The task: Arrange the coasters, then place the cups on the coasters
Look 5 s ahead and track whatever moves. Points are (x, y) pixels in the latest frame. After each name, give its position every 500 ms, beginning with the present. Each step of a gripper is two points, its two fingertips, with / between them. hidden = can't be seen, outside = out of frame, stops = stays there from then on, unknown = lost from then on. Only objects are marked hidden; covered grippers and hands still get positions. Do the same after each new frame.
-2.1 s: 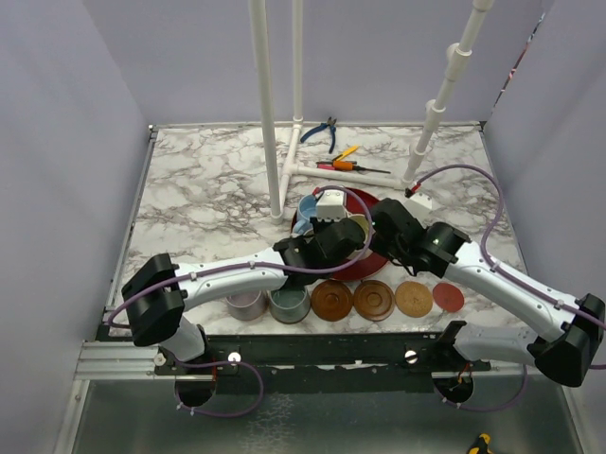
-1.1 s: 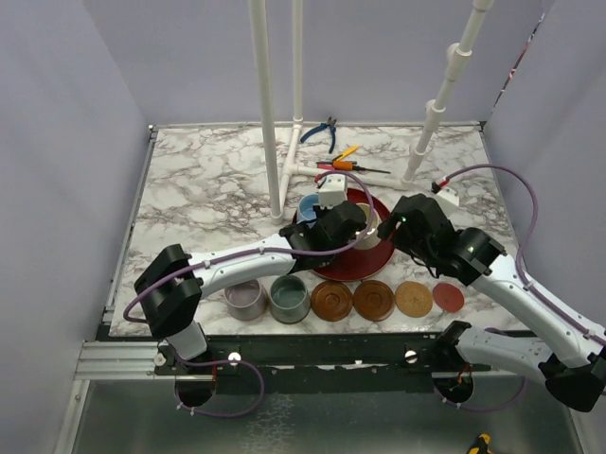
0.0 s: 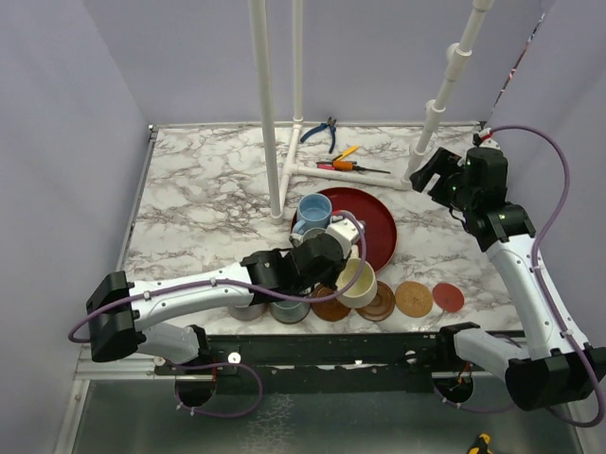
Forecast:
cream yellow mug: (356, 283) (349, 297) (341, 296) (336, 295) stops
robot's left gripper: (344, 265)/(345, 265) (334, 283)/(334, 283) (329, 281)/(329, 281) (325, 280)/(326, 280) (324, 280)/(324, 280) (325, 280)/(325, 280) (325, 281)/(325, 281) (324, 280)/(325, 281) (325, 280)/(325, 281) (325, 277)/(328, 280) (325, 266)/(340, 276)
robot's right gripper: (411, 177)/(436, 188) (404, 180)/(426, 191) (402, 182)/(424, 193) (401, 183)/(423, 193) (399, 184)/(420, 195) stops

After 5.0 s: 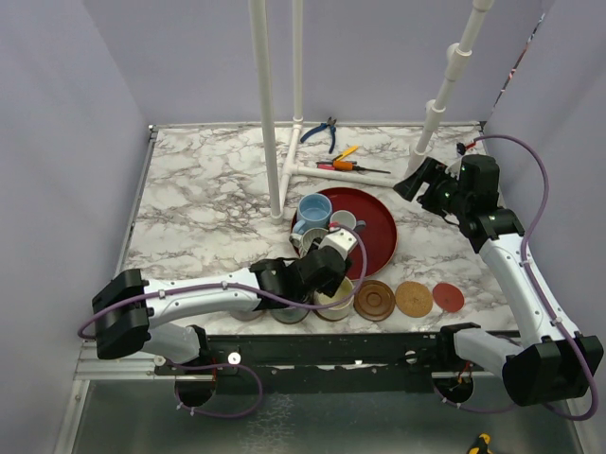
light blue mug: (313, 213) (313, 213) (313, 213) (313, 213) (314, 212) (316, 207) (319, 201) (333, 179) (349, 166) (365, 192) (378, 213)
robot's left gripper: (325, 265)/(340, 276) (299, 214)/(332, 228) (226, 203)/(259, 204) (197, 208)/(232, 205) (196, 209)/(231, 206) (197, 211)/(232, 208) (197, 212)/(232, 210) (196, 212)/(231, 209) (214, 209)/(248, 208) (287, 204)/(320, 202) (321, 199)/(352, 197)
robot's right gripper: (396, 187)/(417, 197) (396, 179)/(420, 182) (348, 192)/(371, 182) (319, 190)/(335, 176) (310, 204)/(322, 191) (313, 201)/(316, 197) (330, 189)/(330, 189) (339, 156)/(340, 156) (376, 164)/(377, 164) (385, 198)/(386, 199) (401, 221)/(402, 221)

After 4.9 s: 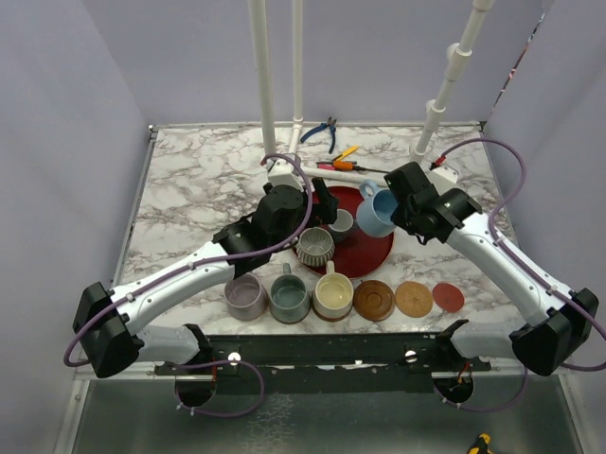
light blue mug: (378, 212) (380, 215) (378, 220) (375, 225) (371, 229) (368, 231) (370, 240) (367, 246) (384, 251) (383, 286) (381, 287)
robot's left gripper: (306, 201)/(338, 199) (348, 204)/(379, 204) (356, 204)/(375, 204) (360, 212)/(361, 212) (355, 215)/(356, 215) (356, 216)/(356, 216) (360, 223)/(361, 223) (362, 226)/(362, 227) (328, 190)/(359, 206) (246, 167)/(281, 171) (209, 179)/(244, 175)
robot's right gripper: (401, 218)/(402, 219) (400, 222)/(401, 222) (397, 225)/(398, 225) (390, 226)/(393, 228) (379, 214)/(399, 222) (385, 211)/(406, 214) (379, 226)/(395, 224) (385, 235)/(385, 235) (404, 245)/(405, 245) (404, 278)/(404, 278) (401, 279)/(401, 279)

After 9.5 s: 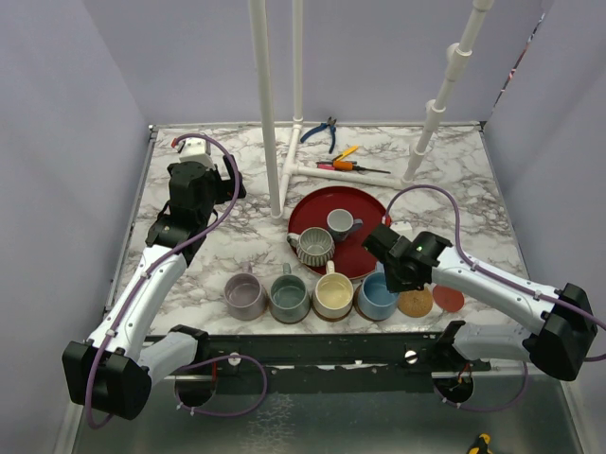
robot's right gripper: (396, 287)/(399, 287) (396, 287)/(398, 287) (389, 283)/(399, 282) (382, 259)/(404, 261) (369, 255)/(392, 258) (364, 258)/(386, 259) (361, 259)/(382, 260) (360, 259)/(380, 260) (361, 253)/(383, 254) (339, 232)/(358, 225) (305, 232)/(319, 220)

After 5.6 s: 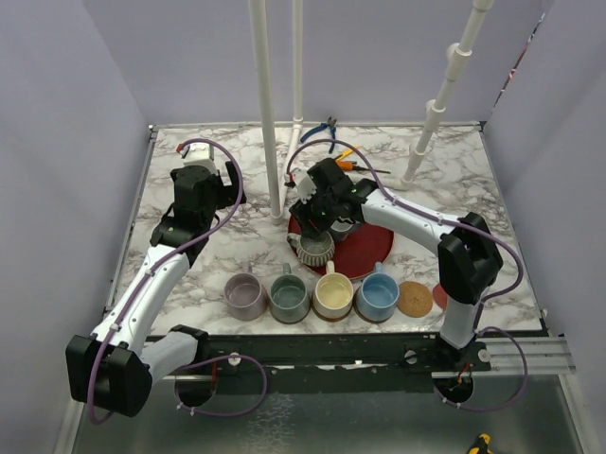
gray ribbed mug: (314, 247) (314, 247) (311, 244) (318, 232) (342, 226) (373, 236) (383, 235) (384, 234) (383, 237) (380, 238) (376, 235)
robot's left gripper: (204, 185)/(239, 181) (204, 185)/(239, 181) (204, 185)/(239, 181) (204, 185)/(239, 181) (228, 192)/(261, 190) (288, 208)/(318, 214) (351, 227)/(381, 234) (361, 218)/(380, 221) (371, 221)/(371, 222) (364, 225)/(365, 225) (362, 222)/(362, 222)
robot's right gripper: (302, 236)/(313, 223) (311, 234)/(319, 224) (316, 233)/(317, 231) (317, 218)/(317, 217) (361, 212)/(362, 212) (391, 230)/(392, 229) (405, 227)/(406, 227) (403, 229)/(404, 229) (401, 228)/(402, 227) (390, 228)/(398, 226) (385, 226)/(403, 224)

